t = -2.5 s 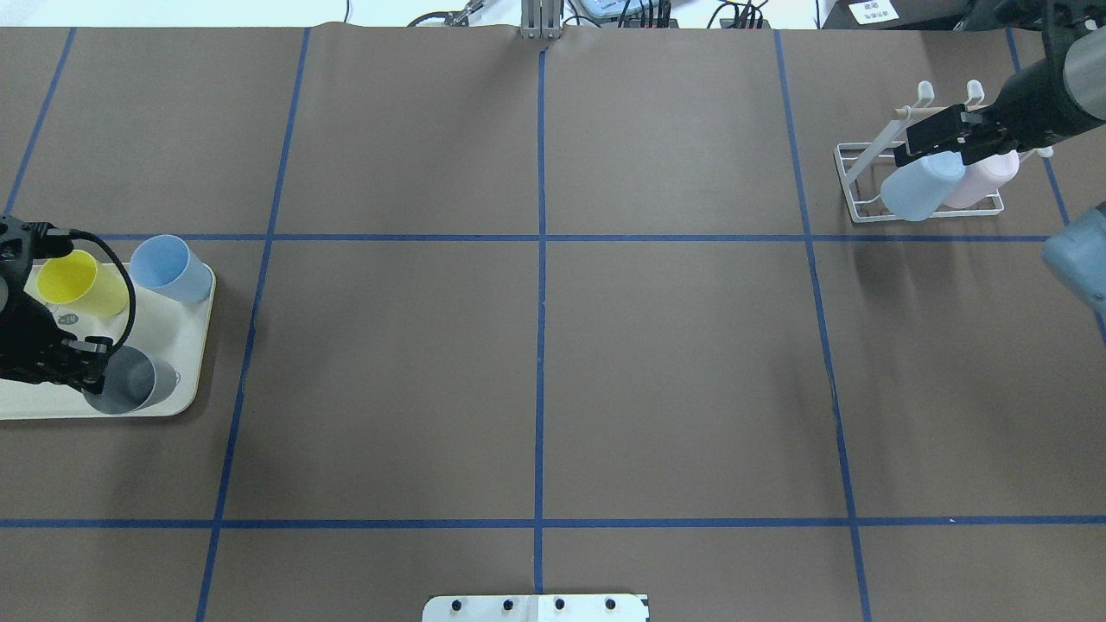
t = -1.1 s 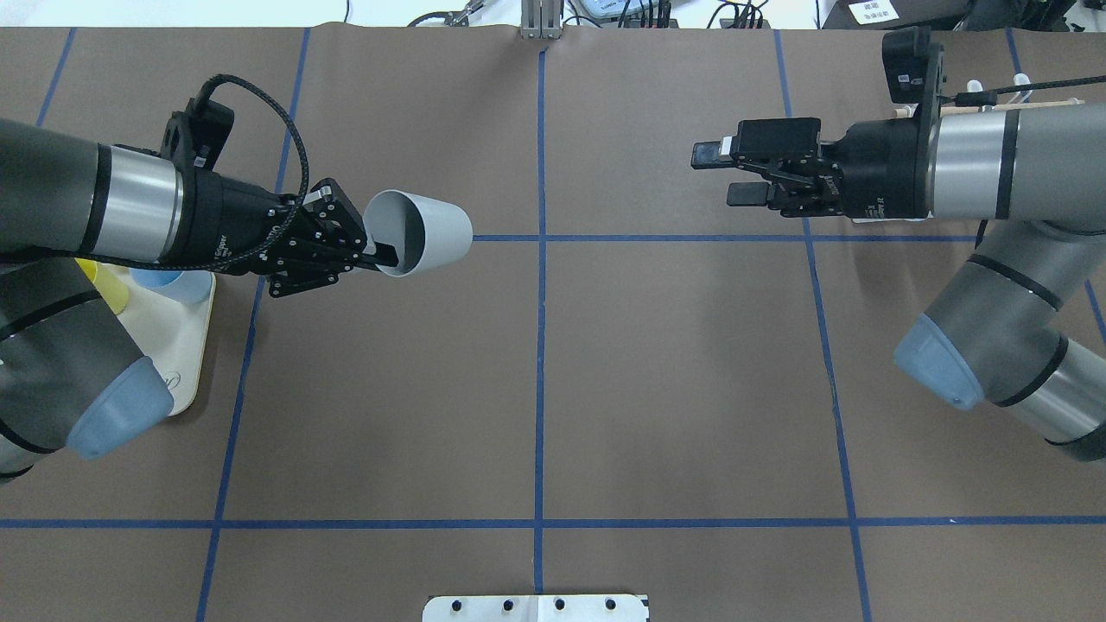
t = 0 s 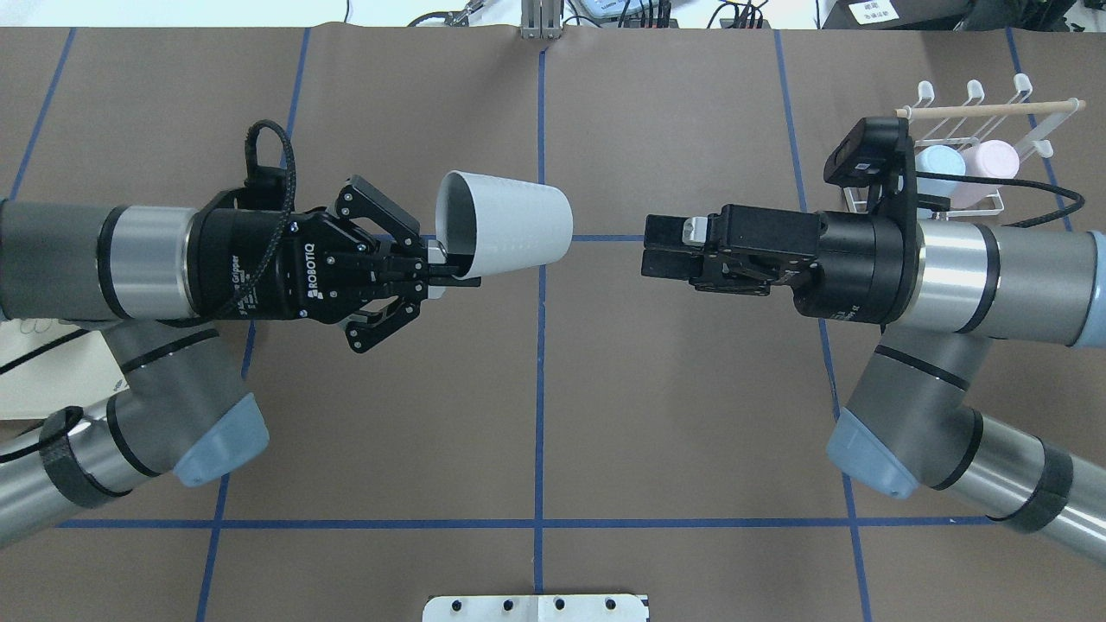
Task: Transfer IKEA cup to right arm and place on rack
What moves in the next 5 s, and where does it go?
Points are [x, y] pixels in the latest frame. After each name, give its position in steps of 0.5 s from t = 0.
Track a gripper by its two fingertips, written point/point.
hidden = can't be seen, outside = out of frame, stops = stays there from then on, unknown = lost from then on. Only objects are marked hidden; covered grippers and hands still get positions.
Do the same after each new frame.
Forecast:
gray cup: [505, 225] [543, 258] [556, 260] [558, 253] [557, 250] [557, 246] [615, 239] [696, 228] [852, 188] [999, 148] [1075, 136]
robot's left gripper: [483, 273]/[483, 268] [525, 311]/[524, 306] [537, 310]/[537, 305] [541, 304]/[540, 299] [541, 300]/[540, 295] [538, 313]/[532, 274] [446, 318]/[420, 213] [384, 302]/[387, 231] [246, 239]/[275, 190] [69, 203]/[112, 173] outside/[20, 191]
robot's right gripper: [644, 230]/[642, 258] [606, 213]/[599, 250] [586, 210]/[580, 249] [583, 213]/[577, 250] [575, 215]/[571, 246] [574, 213]/[570, 243] [594, 195]/[590, 226] [702, 214]/[708, 229] [850, 177]/[870, 187] [1023, 119]/[1058, 124] [1096, 120]/outside

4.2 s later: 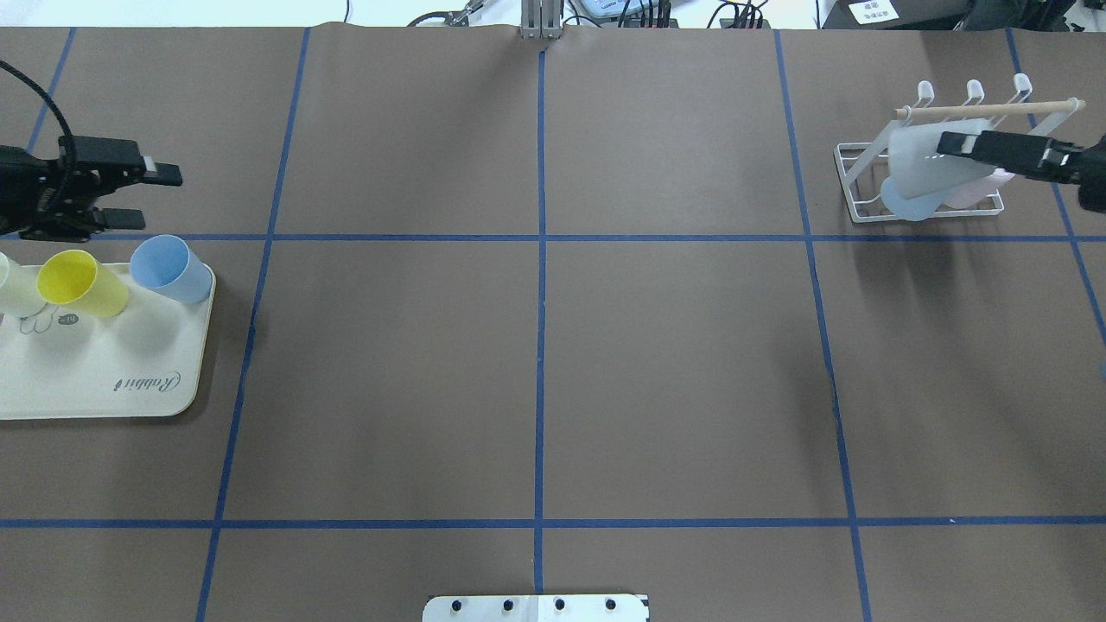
gray cup: [940, 157] [1058, 139] [1078, 135] [1081, 134] [1076, 137] [1058, 138] [1049, 146] [1041, 155] [1033, 164] stops
robot's left gripper: [151, 218]/[185, 178] outside/[49, 178] outside/[14, 196] outside/[14, 198] outside/[14, 198] outside/[15, 198] outside/[14, 198] outside/[1, 214] outside outside outside
robot's right gripper: [933, 144]/[960, 153] [1074, 119]/outside [1096, 117]/outside [1087, 115]/outside [1072, 123]/outside [1048, 126]/[1096, 117] [1039, 132]/[1087, 122] [1022, 141]/[1086, 128] [1016, 134]/[1079, 121] [1009, 117]/[1074, 106] [1013, 129]/[1079, 119]

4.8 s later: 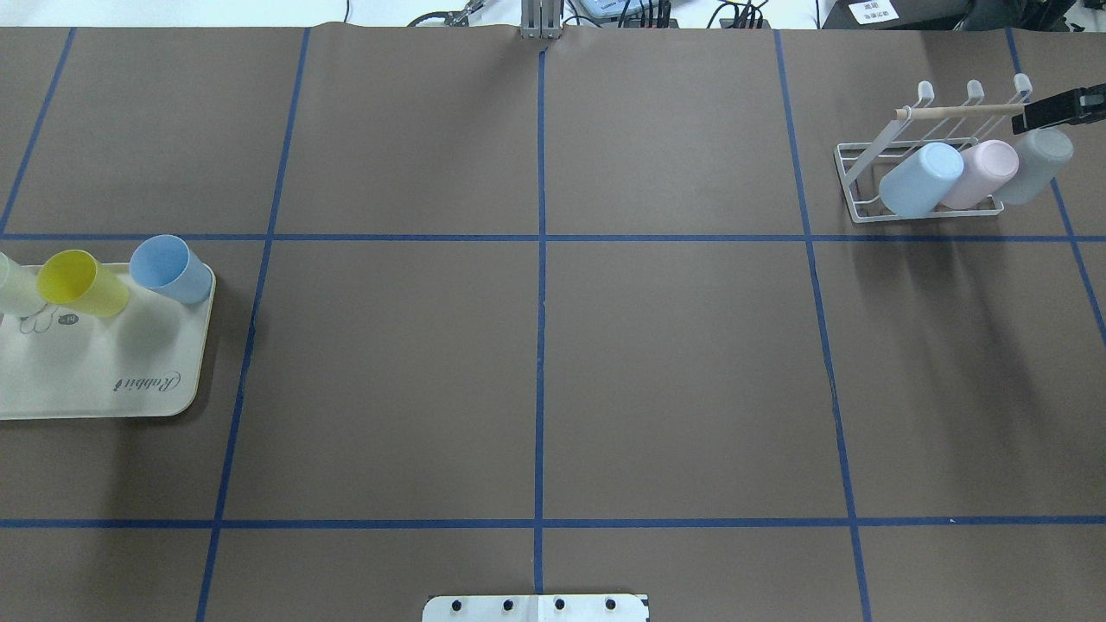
white cup: [12, 285] [13, 293] [9, 285] [5, 239] [19, 192] [147, 201] [302, 204] [365, 204] [422, 213] [472, 241] [494, 250]
robot's left gripper: outside outside outside outside outside [133, 221]/[134, 220] [271, 224]/[272, 223] [352, 242]/[353, 240] [407, 261]/[407, 258] [467, 299]/[467, 296] [477, 297]/[476, 294]
robot's right gripper: [1016, 125]/[1081, 115] [1009, 132]/[1074, 123] [1002, 134]/[1067, 124] [952, 134]/[1015, 132] [825, 138]/[884, 154] [674, 177]/[727, 202] [597, 241]/[632, 264] [553, 259]/[579, 288] [535, 243]/[556, 282] [528, 228]/[547, 272] [530, 220]/[545, 267]

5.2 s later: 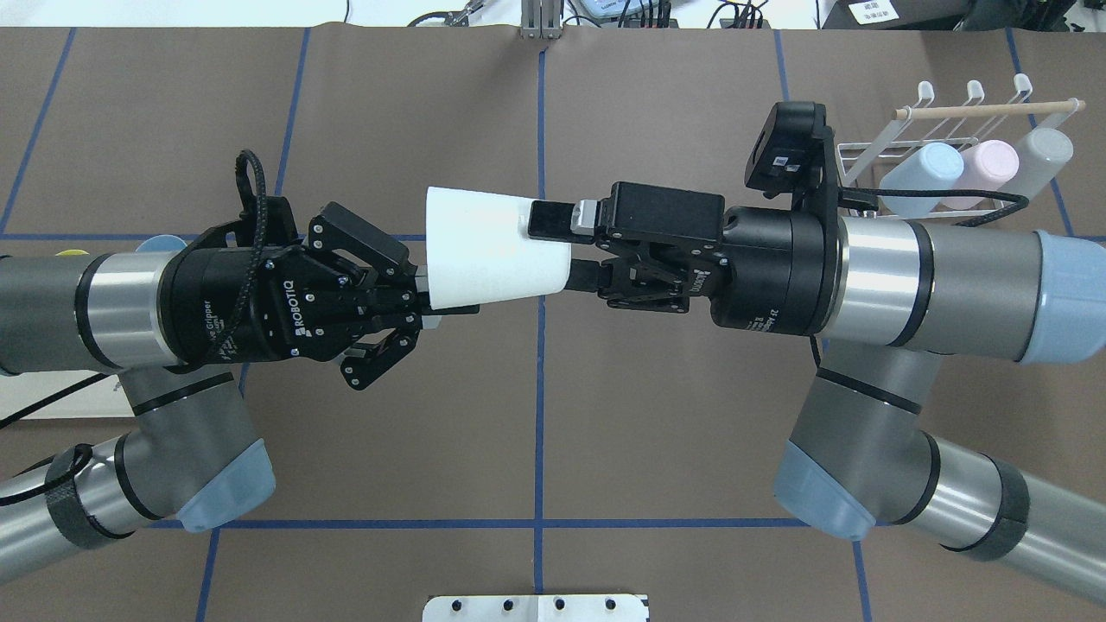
white cup: [498, 249] [500, 250] [504, 249] [518, 226] [563, 173] [654, 110] [760, 57] [880, 27] [943, 25] [945, 53] [935, 73]
robot's left gripper: [481, 296]/[481, 293] [485, 299]/[485, 296] [485, 310]/[482, 288] [450, 337]/[432, 228] [340, 274]/[327, 196] [198, 187]/[223, 133] [82, 177]/[127, 142] [19, 196]/[74, 169] [7, 206]/[66, 183] stops
robot's right gripper: [530, 221]/[544, 268] [524, 224]/[538, 265] [526, 225]/[536, 260] [534, 215]/[542, 251] [575, 153]/[588, 189] [662, 74]/[691, 103] [754, 38]/[797, 54] [877, 9]/[930, 5] [939, 7]/outside [933, 42]/[981, 32] [927, 66]/[974, 57]

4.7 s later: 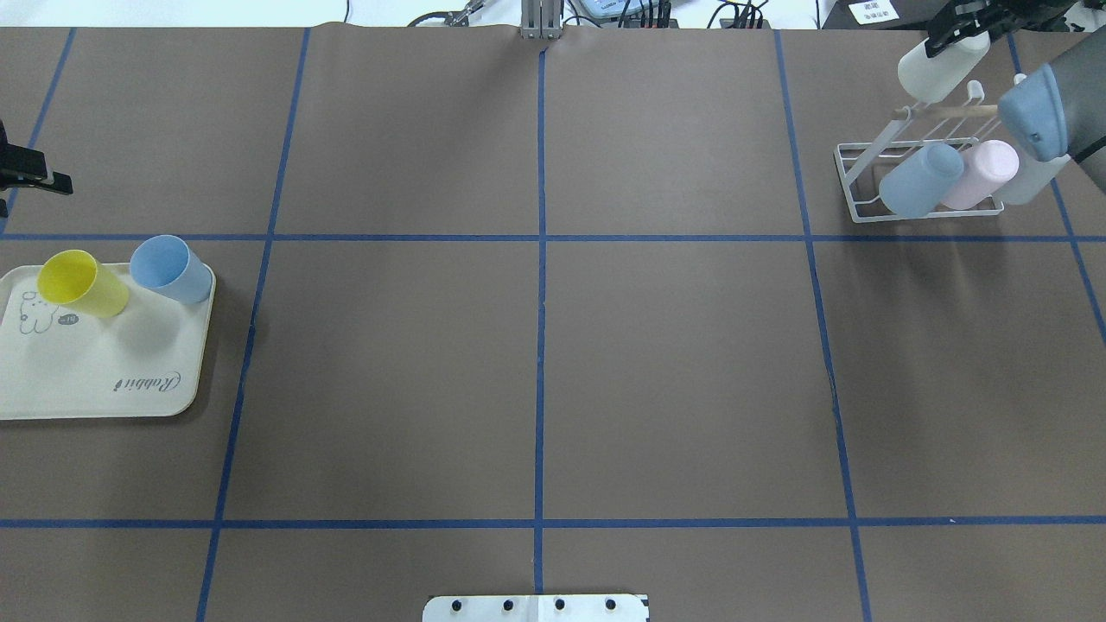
white cup: [942, 64] [932, 78] [922, 93] [912, 107] [911, 109] [911, 109] [911, 109] [911, 109] [911, 109] [911, 109] hidden
yellow cup: [83, 283] [83, 283] [83, 283] [83, 283] [83, 283] [83, 283] [83, 284] [81, 296] [51, 247] [90, 197] [195, 156]
robot's left gripper: [7, 207]/[67, 187] [8, 207]/[67, 186] [4, 215]/[69, 195] outside/[71, 221] outside/[46, 258] outside/[59, 271] [9, 290]/[65, 285] [54, 304]/[56, 303] [2, 261]/[3, 261] [53, 210]/[54, 209] [164, 172]/[165, 171]
robot's right gripper: [931, 51]/[978, 41] [921, 76]/[968, 66] [901, 91]/[962, 77] [894, 73]/[958, 59] [896, 68]/[960, 59] [900, 75]/[967, 68] [897, 77]/[965, 70] [891, 82]/[958, 75] [875, 79]/[943, 73] [782, 100]/[851, 108] [645, 128]/[705, 162]

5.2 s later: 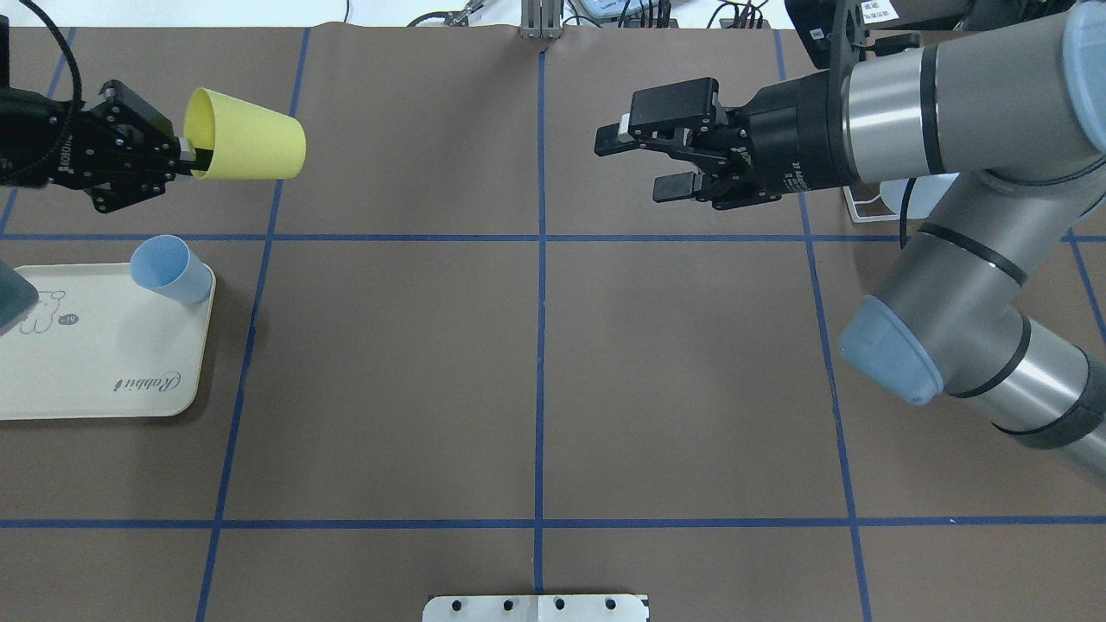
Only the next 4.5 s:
yellow cup: [245, 136] [346, 165] [392, 185] [418, 197] [425, 205] [428, 211] [425, 210] [437, 202] [472, 182] [602, 104]
robot's left gripper: [229, 168]/[230, 167] [338, 206]/[337, 204] [406, 246]/[405, 243] [419, 242]/[418, 239] [432, 259]/[431, 255] [433, 263]/[432, 259] [428, 269]/[425, 261] [426, 300]/[392, 216] [353, 286]/[308, 186] [264, 245]/[272, 180]
robot's right gripper: [599, 145]/[653, 188] [550, 167]/[590, 219] [478, 174]/[522, 233] [444, 176]/[490, 239] [440, 163]/[483, 229] [439, 163]/[479, 223] [439, 166]/[471, 216] [442, 163]/[473, 212] [491, 138]/[517, 188] [615, 57]/[643, 104]

